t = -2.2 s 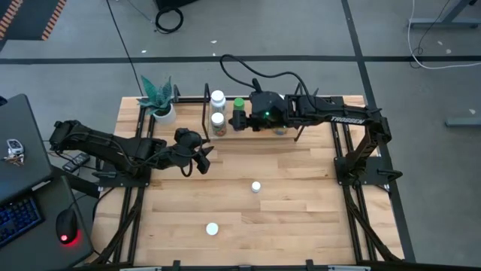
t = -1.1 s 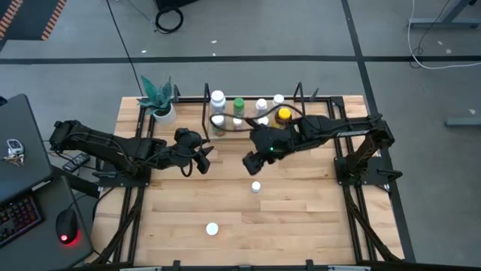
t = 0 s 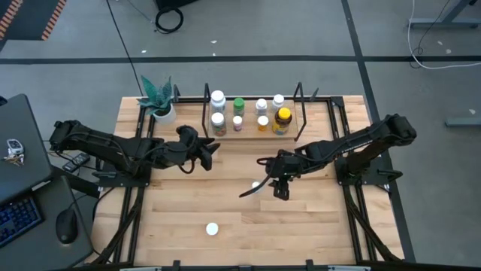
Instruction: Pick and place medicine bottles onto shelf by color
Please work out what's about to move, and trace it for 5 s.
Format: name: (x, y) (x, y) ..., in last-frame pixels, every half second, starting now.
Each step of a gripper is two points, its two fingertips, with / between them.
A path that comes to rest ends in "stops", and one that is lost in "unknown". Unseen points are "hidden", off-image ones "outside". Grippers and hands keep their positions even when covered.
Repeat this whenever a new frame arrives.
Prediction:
robot's left gripper: (215, 139)/(220, 144) (215, 140)/(220, 144) (205, 144)/(208, 151) (195, 156)/(199, 162) (183, 146)/(185, 152) (179, 146)/(181, 152) stops
robot's right gripper: (269, 186)/(270, 176) (258, 183)/(260, 173) (265, 169)/(267, 159) (250, 138)/(253, 129) (239, 114)/(244, 106) (243, 104)/(248, 97) (252, 104)/(257, 97) (265, 102)/(268, 94) (268, 97)/(271, 89) stops

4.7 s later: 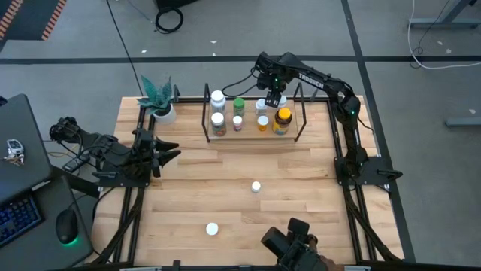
robot's right gripper: (273, 98)/(276, 91) (269, 103)/(271, 96) (271, 116)/(272, 108) (272, 116)/(274, 108) (273, 116)/(274, 108) (273, 115)/(275, 107) (263, 116)/(268, 110) (268, 125)/(272, 122) (272, 122)/(278, 118) (263, 108)/(270, 104) (263, 100)/(270, 97)

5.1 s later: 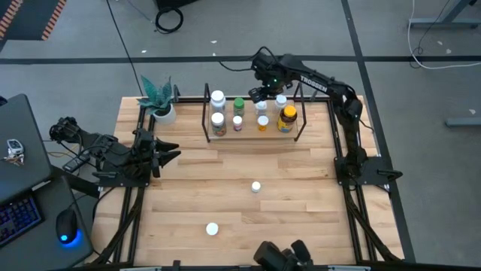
robot's right gripper: (261, 100)/(268, 97) (253, 101)/(259, 96) (254, 101)/(258, 94) (262, 103)/(266, 96) (253, 111)/(255, 104) (260, 124)/(260, 118) (245, 118)/(246, 112) (246, 110)/(248, 104) (244, 102)/(246, 97) (242, 102)/(244, 97) (244, 122)/(246, 117)

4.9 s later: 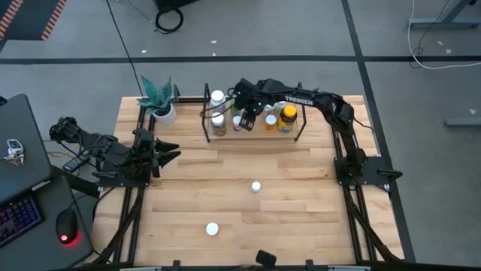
robot's right gripper: (245, 119)/(247, 114) (239, 125)/(241, 120) (240, 142)/(243, 139) (242, 178)/(243, 173) (250, 186)/(253, 177) (254, 194)/(257, 179) (254, 192)/(256, 181) (249, 179)/(251, 172) (245, 134)/(247, 127) (248, 107)/(252, 101) (246, 108)/(248, 102)

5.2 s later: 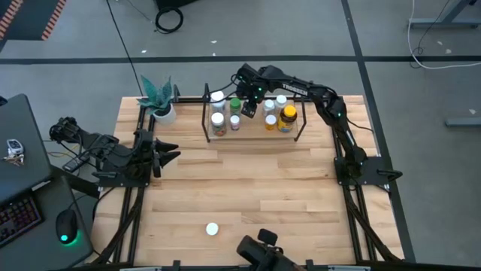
robot's left gripper: (179, 147)/(181, 152) (179, 147)/(181, 153) (179, 147)/(181, 153) (178, 144)/(180, 150) (180, 153)/(181, 156) (180, 162)/(180, 166) (179, 166)/(180, 170) (180, 171)/(181, 175) (182, 173)/(183, 177) (182, 171)/(184, 175) (182, 169)/(184, 173)
robot's right gripper: (246, 110)/(249, 104) (247, 115)/(250, 109) (248, 112)/(252, 103) (233, 125)/(237, 114) (213, 166)/(214, 153) (206, 197)/(213, 184) (200, 222)/(206, 211) (205, 228)/(208, 214) (209, 232)/(208, 213) (216, 235)/(211, 215) (218, 238)/(211, 219)

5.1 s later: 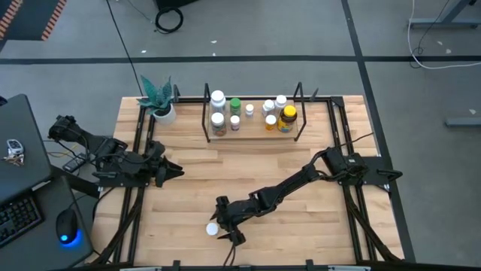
bottle with wide white cap: (212, 229) (212, 229) (212, 229) (211, 216) (220, 193) (235, 162) (250, 132) (251, 128) (251, 126) (252, 126) hidden
robot's right gripper: (217, 239)/(210, 221) (209, 241)/(203, 223) (211, 239)/(206, 226) (207, 232)/(205, 221) (211, 196)/(210, 185) (236, 172)/(238, 162) (244, 135)/(250, 127) (243, 126)/(250, 121) (246, 125)/(254, 121) stops

